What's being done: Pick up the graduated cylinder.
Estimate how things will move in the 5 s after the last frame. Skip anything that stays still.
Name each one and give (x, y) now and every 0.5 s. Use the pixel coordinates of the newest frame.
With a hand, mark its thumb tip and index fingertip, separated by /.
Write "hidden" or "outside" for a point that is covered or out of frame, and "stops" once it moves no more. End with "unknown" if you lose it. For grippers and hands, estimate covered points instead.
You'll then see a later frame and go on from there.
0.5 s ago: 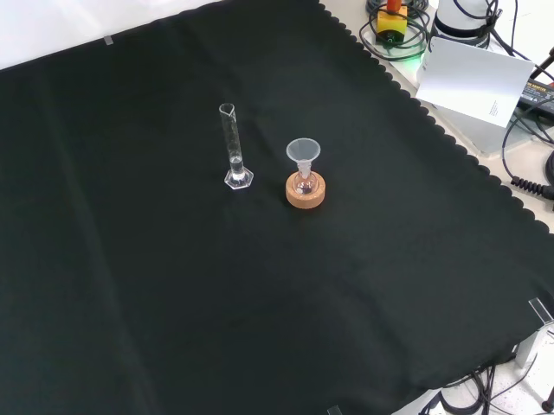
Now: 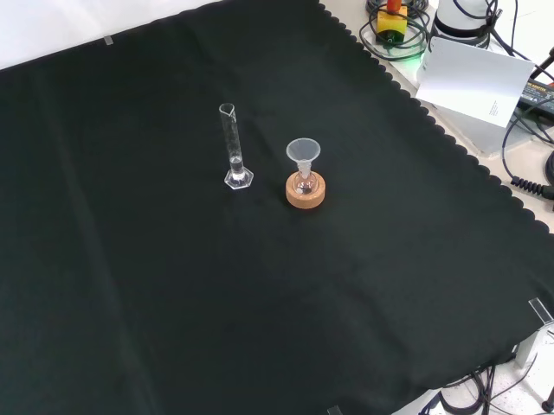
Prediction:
white and black robot hand: outside outside outside (248, 8)/(196, 0) (249, 49)/(192, 41) (242, 40)/(180, 25) (244, 58)/(184, 46) (250, 86)/(194, 80) (256, 115)/(204, 115) (256, 130)/(205, 131) (250, 139)/(201, 143)

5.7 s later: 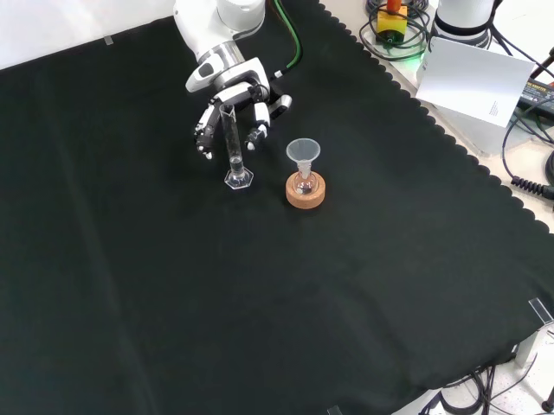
glass graduated cylinder: (233, 148) (233, 148) (233, 148) (233, 148) (233, 148) (232, 146) (231, 144) (229, 138) (229, 136) (228, 128) (228, 118)
white and black robot hand: (250, 147)/(204, 152) (252, 150)/(209, 156) (252, 151)/(209, 156) (250, 151)/(209, 156) (249, 153)/(210, 159) (246, 154)/(213, 159) (241, 152)/(217, 156) (239, 150)/(216, 155) (240, 150)/(216, 154) (239, 144)/(216, 148) (240, 132)/(216, 137)

